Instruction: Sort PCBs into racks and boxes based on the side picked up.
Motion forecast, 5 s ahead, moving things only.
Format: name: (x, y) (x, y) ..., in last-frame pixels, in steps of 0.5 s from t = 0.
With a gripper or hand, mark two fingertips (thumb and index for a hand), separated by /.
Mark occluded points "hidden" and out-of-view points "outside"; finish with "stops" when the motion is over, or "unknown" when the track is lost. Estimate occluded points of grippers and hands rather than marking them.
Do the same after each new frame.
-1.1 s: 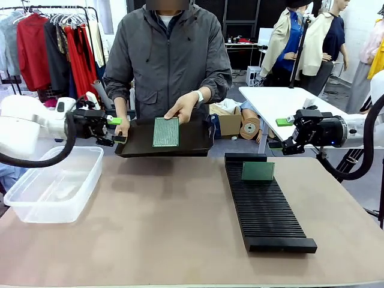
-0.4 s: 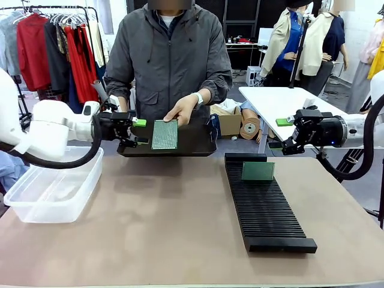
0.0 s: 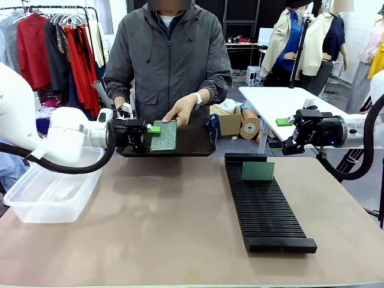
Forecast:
green circuit board: (164, 135) (166, 137) (166, 137) (165, 136) (165, 134) (165, 134) (165, 134) (164, 134) (147, 127) (115, 130) (82, 143)
hand on the right: (163, 121)/(172, 126) (164, 124)/(173, 128) (164, 124)/(174, 128) (164, 123)/(174, 127) (165, 122)/(173, 127) (164, 122)/(173, 127) (179, 121)/(182, 127) (202, 125)/(202, 135) (213, 129)/(211, 137) (213, 129)/(209, 135) (212, 129)/(209, 135)
robot's left gripper: (162, 131)/(163, 146) (165, 127)/(167, 143) (168, 128)/(170, 139) (169, 132)/(169, 134) (169, 133)/(169, 134) (169, 133)/(169, 134) (169, 133)/(169, 134) (169, 133)/(169, 134) (150, 125)/(150, 125) (114, 119)/(114, 119) (74, 138)/(73, 139)

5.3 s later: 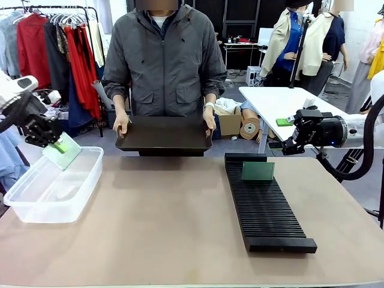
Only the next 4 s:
green circuit board: (62, 151) (64, 155) (67, 166) (71, 177) (72, 183) (71, 190) (70, 193) stops
black tray: (164, 134) (166, 134) (169, 135) (171, 136) stops
hand on the left: (123, 134)/(116, 134) (126, 133)/(119, 132) (129, 132)/(122, 132) (130, 133)/(123, 133) stops
hand on the right: (211, 129)/(208, 134) (217, 131)/(212, 136) (220, 132)/(214, 138) (221, 134)/(216, 139) (222, 135)/(217, 140) stops
robot's left gripper: (66, 150)/(65, 151) (69, 156)/(68, 156) (70, 168)/(70, 169) (74, 179)/(74, 179) (76, 182)/(75, 183) (77, 178)/(65, 183) (73, 159)/(52, 167) (70, 156)/(49, 164) (73, 154)/(52, 163)

